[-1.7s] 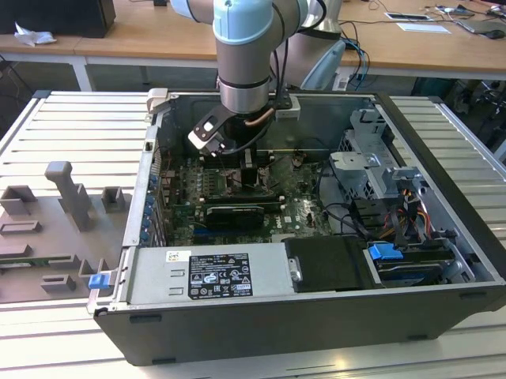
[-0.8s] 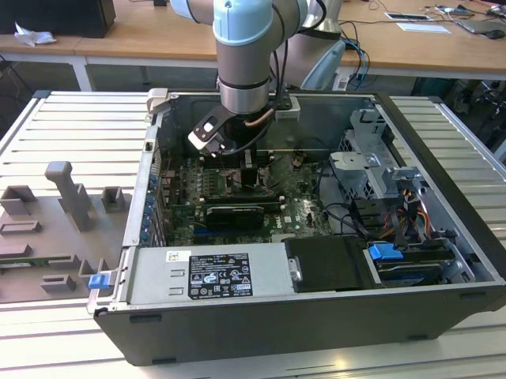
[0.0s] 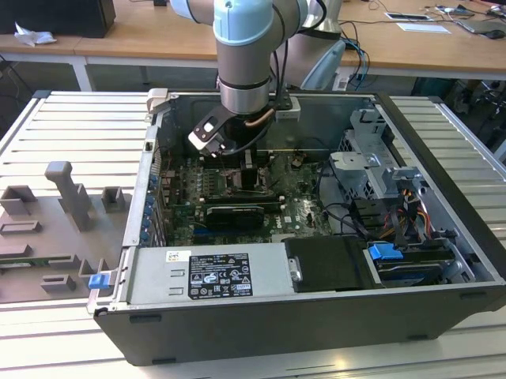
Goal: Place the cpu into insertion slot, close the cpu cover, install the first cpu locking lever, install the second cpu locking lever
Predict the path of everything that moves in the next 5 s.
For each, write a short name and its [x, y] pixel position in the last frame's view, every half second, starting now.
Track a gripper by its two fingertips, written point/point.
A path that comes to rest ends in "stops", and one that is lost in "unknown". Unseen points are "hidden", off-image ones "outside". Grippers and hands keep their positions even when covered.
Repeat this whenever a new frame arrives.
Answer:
gripper: [249, 192]/[247, 176] [249, 192]/[247, 176] [249, 193]/[247, 175] [249, 193]/[247, 173] [249, 193]/[247, 172] [249, 192]/[247, 171] [249, 187]/[247, 170] [248, 178]/[247, 175] stops

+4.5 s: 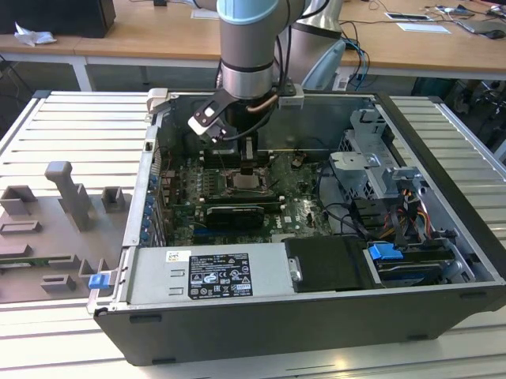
gripper: [248, 175]/[248, 175] [248, 175]/[248, 174] [248, 172]/[248, 172] [248, 170]/[248, 170] [248, 166]/[248, 166] [249, 162]/[248, 162] [249, 159]/[249, 159] [252, 159]/[252, 159] [253, 159]/[253, 159] [255, 159]/[255, 159] [257, 159]/[257, 159]

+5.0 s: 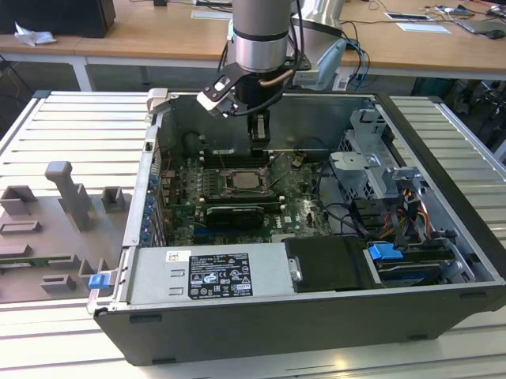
gripper: [257, 159]/[257, 159] [259, 159]/[259, 158] [261, 159]/[261, 158] [263, 159]/[263, 158] [267, 159]/[267, 158] [269, 158]/[269, 158] [270, 156]/[270, 156] [272, 156]/[272, 156] [275, 156]/[275, 156] [277, 156]/[277, 156] [280, 156]/[279, 155]

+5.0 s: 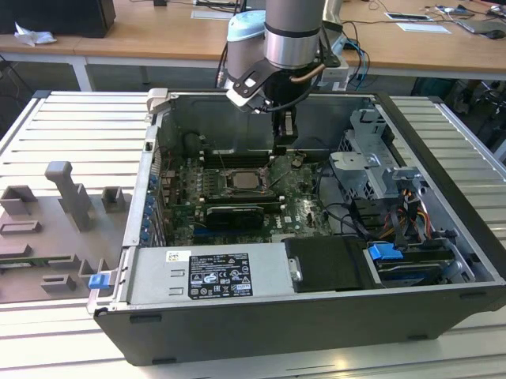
gripper: [280, 156]/[279, 155] [281, 156]/[281, 155] [285, 156]/[285, 155] [288, 156]/[288, 155] [292, 155]/[292, 155] [295, 156]/[295, 156] [297, 159]/[296, 158] [296, 163]/[296, 163] [288, 164]/[288, 163] [286, 164]/[286, 163] [283, 164]/[283, 164]

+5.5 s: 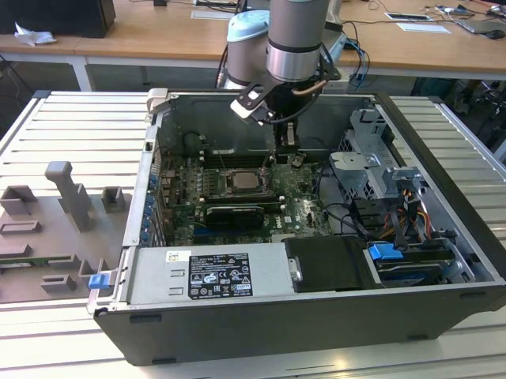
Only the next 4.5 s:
metal CPU socket cover: [266, 169] [265, 168] [265, 168] [264, 168] [264, 168] [263, 167] [263, 167] [259, 170] [253, 175] [247, 179]
gripper: [281, 164]/[281, 164] [281, 164]/[281, 164] [280, 164]/[280, 164] [279, 164]/[279, 164] [277, 164]/[277, 164] [276, 164]/[275, 164] [274, 165]/[274, 164] [272, 165]/[272, 164] [270, 165]/[270, 165] [267, 165]/[267, 165]

